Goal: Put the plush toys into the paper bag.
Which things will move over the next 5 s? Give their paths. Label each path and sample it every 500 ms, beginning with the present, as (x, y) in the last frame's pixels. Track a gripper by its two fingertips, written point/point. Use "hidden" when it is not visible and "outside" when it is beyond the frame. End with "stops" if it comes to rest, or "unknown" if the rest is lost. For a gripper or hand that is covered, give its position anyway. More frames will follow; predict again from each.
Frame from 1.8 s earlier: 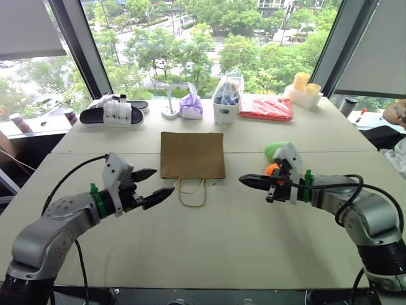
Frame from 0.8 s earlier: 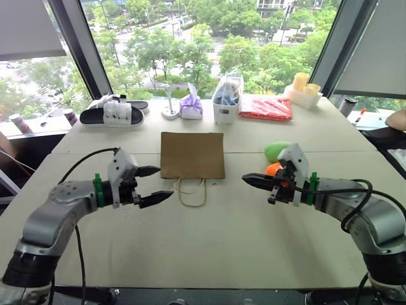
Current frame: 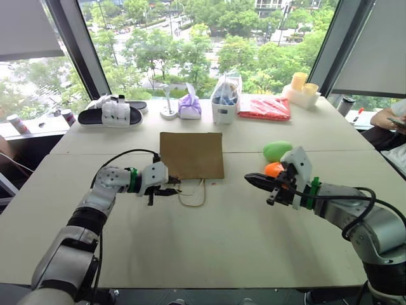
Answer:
brown paper bag: (192, 156) (195, 156) (199, 158) (195, 161) (192, 159) (190, 155) (197, 160) (202, 162) (203, 164) (204, 165) (206, 162)
orange plush toy: (280, 173) (277, 172) (278, 173) (273, 172) (271, 172) (269, 172) (273, 172) (276, 172) (277, 170) (270, 157) (244, 164)
green plush toy: (279, 152) (275, 150) (275, 150) (270, 149) (267, 149) (266, 149) (270, 149) (273, 150) stops
left gripper: (181, 181)/(180, 192) (196, 164)/(196, 167) (205, 156)/(205, 157) (204, 133)/(204, 135) (199, 115)/(199, 117) (192, 100)/(192, 102) (204, 118)/(204, 120) (212, 128)/(212, 130) (214, 131)/(214, 133) stops
right gripper: (244, 175)/(244, 177) (248, 174)/(248, 176) (217, 174)/(217, 176) (197, 170)/(197, 172) (194, 170)/(194, 172) (195, 172)/(195, 174) (216, 168)/(216, 170) (257, 164)/(249, 171) (276, 163)/(266, 172) (268, 154)/(261, 160) (243, 164)/(237, 168)

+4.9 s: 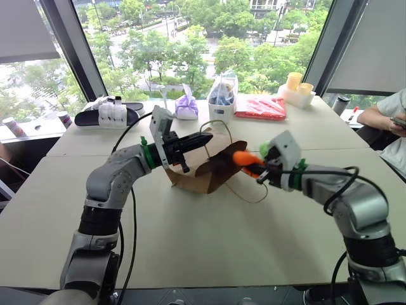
brown paper bag: (206, 162) (204, 164) (202, 165) (202, 168) (202, 169) (202, 169) (202, 168) (202, 167) (201, 164) (199, 161) (198, 159)
orange plush toy: (249, 163) (224, 166) (203, 167) (205, 170) (206, 172) (207, 173) (208, 173) (207, 172) (203, 170) (199, 167) (197, 166)
green plush toy: (276, 151) (274, 150) (274, 149) (271, 149) (266, 151) (259, 155) (251, 160) (233, 166) (222, 160) (210, 155) (205, 152)
left gripper: (213, 134)/(213, 136) (216, 133)/(216, 135) (219, 132)/(219, 134) (218, 131)/(218, 133) (217, 131)/(217, 133) (216, 132)/(216, 133) (216, 132)/(216, 134) (213, 130)/(213, 131) (206, 123)/(206, 125) (198, 116)/(199, 118) (195, 112)/(195, 114)
right gripper: (249, 163)/(242, 167) (223, 164)/(217, 170) (202, 161)/(195, 173) (253, 141)/(240, 153) (278, 133)/(264, 144) (266, 145)/(255, 154) (255, 156)/(247, 163) (245, 165)/(238, 173) (254, 158)/(242, 170) (263, 152)/(246, 167) (267, 166)/(251, 177)

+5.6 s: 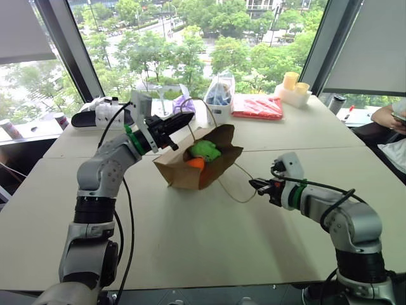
brown paper bag: (198, 158) (206, 161) (213, 166) (213, 167) (213, 167) (213, 167) (214, 166) (216, 167) (217, 168) (218, 172) (219, 175)
green plush toy: (205, 151) (209, 152) (213, 153) hidden hidden hidden (214, 154) hidden hidden hidden hidden
left gripper: (194, 112)/(194, 114) (195, 117)/(196, 118) (194, 129)/(194, 131) (188, 145)/(194, 149) (187, 153)/(198, 161) (186, 161)/(202, 174) (189, 167)/(208, 183) (197, 171)/(214, 186) (206, 176)/(209, 179) (199, 170)/(202, 172) (193, 163)/(194, 165)
right gripper: (252, 179)/(249, 182) (252, 144)/(251, 146) (251, 131)/(251, 133) (246, 146)/(244, 148) (240, 156)/(239, 157) (234, 166)/(234, 167) (224, 172)/(224, 173) (214, 171)/(213, 173) (222, 170)/(222, 172) (265, 166)/(265, 168) (307, 161)/(307, 163)

